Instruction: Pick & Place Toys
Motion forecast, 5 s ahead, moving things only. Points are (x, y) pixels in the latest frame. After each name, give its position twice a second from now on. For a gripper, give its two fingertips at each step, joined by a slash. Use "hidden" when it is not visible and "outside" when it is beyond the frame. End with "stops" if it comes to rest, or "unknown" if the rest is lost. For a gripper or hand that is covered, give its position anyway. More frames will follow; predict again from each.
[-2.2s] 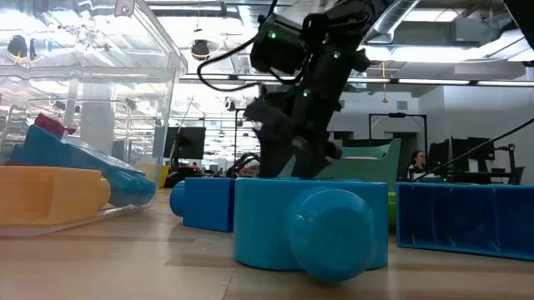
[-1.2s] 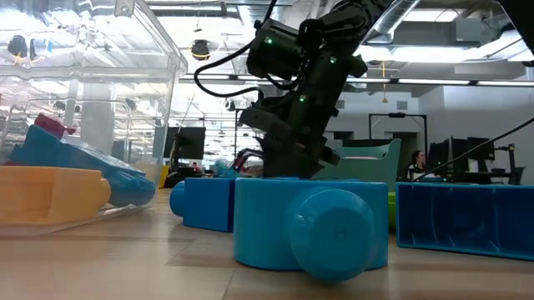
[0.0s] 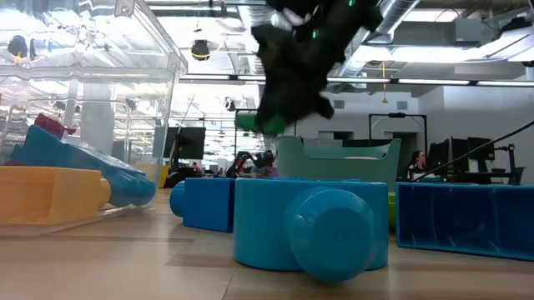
green three-stud block: (260, 123) hidden hidden hidden hidden hidden hidden hidden (30, 4) (32, 53) (35, 135)
robot's left gripper: outside outside outside outside outside outside outside outside outside (63, 5)/outside outside
robot's right gripper: (257, 126)/(267, 135) (249, 0)/(253, 18) outside outside outside outside outside/(253, 6) outside/(260, 24) outside/(260, 26) stops

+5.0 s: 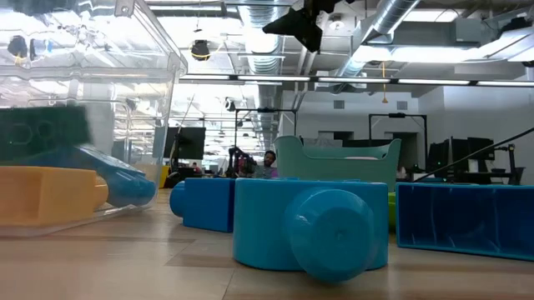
green three-stud block: (35, 135) (57, 142) stops
robot's right gripper: outside/(263, 29) (278, 16)/(278, 54) (255, 99)/(258, 128) (247, 139)/(251, 152) (243, 155)/(249, 169) (249, 172)/(254, 184) (257, 186)/(264, 193) (255, 184)/(256, 187) (246, 177)/(242, 176) (246, 180)/(241, 180) (247, 183)/(242, 184)

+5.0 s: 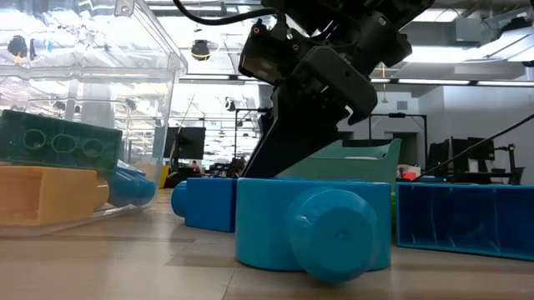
small blue block: hidden hidden (263, 145) (257, 50) (221, 8) hidden hidden hidden hidden hidden hidden
robot's left gripper: outside outside outside outside outside outside outside outside outside (175, 74)/(194, 64) (118, 113)/(130, 114)
robot's right gripper: (247, 183)/(242, 184) (256, 188)/(251, 190) (270, 155)/(268, 158) (265, 28)/(266, 40) outside outside outside outside outside (290, 7)/(290, 7) (296, 10)/(296, 10)

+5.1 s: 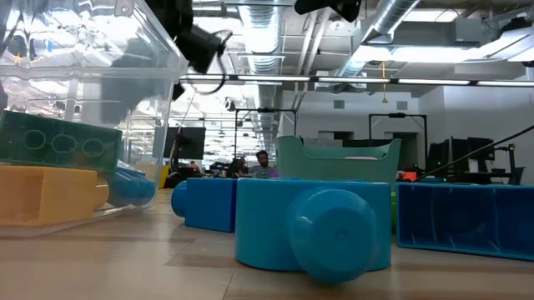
green three-stud block: (57, 142) (53, 141) (50, 140) (48, 140) (48, 140) (48, 140) (48, 140) (48, 140) (48, 140) (48, 140) (87, 148)
small blue block: hidden hidden hidden hidden hidden hidden hidden hidden hidden (17, 57) (30, 75)
robot's left gripper: (102, 120)/(112, 123) (20, 146)/(17, 152) (7, 166)/outside (0, 180)/outside (5, 183)/outside (48, 171)/(46, 174) (130, 86)/(136, 78) outside outside outside (25, 83)/(25, 74)
robot's right gripper: (297, 11)/(297, 11) (297, 12)/(297, 12) (297, 12)/(297, 12) (297, 12)/(297, 12) (297, 12)/(297, 12) (297, 12)/(297, 12) (297, 13)/(297, 13) (295, 18)/(295, 18) (294, 24)/(294, 24) stops

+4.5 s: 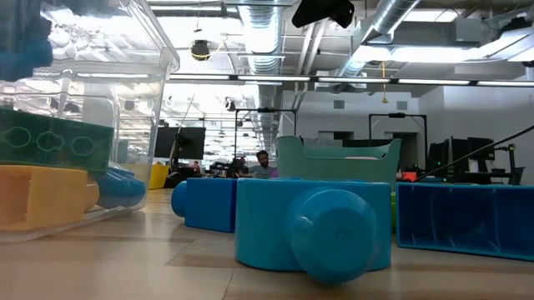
green three-stud block: (48, 140) (87, 148) (87, 151) (93, 151) (106, 151) (115, 152) (112, 152) (110, 152) (109, 152) (120, 154) (126, 155)
small blue block: (17, 57) (30, 75) (73, 62) (118, 65) (105, 49) (72, 34) (64, 39) (57, 44) (135, 71) (142, 66) (74, 42)
clear plastic bin: (68, 112) (77, 112) (76, 112) (81, 112) (88, 112) (92, 112) (91, 112) (90, 112) (90, 112) (95, 112) (98, 112)
robot's left gripper: outside (25, 83)/(25, 74) (73, 73)/(67, 58) (122, 82)/(124, 65) (143, 71)/(142, 50) (18, 40)/(4, 16) (47, 70)/(36, 60) (48, 70)/(37, 60) (143, 84)/(146, 69) (157, 93)/(169, 85) (59, 39)/(56, 17)

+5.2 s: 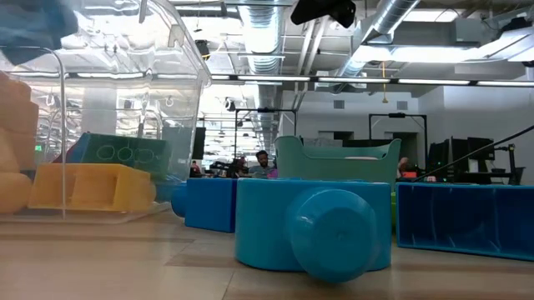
small blue block: (32, 32) (15, 37) (29, 42) (20, 133) (8, 146) stops
robot's left gripper: (28, 41)/(22, 20) outside (18, 46)/(11, 22) (32, 62)/(25, 34) (60, 9)/outside outside outside outside outside outside outside
robot's right gripper: (293, 21)/(293, 21) (293, 21)/(293, 21) (293, 22)/(293, 22) (293, 22)/(293, 22) (293, 24)/(293, 24) (307, 54)/(307, 54) (358, 93)/(358, 93) (380, 127)/(399, 136) (400, 153)/(440, 171) (428, 206)/(476, 216) (432, 229)/(475, 226)

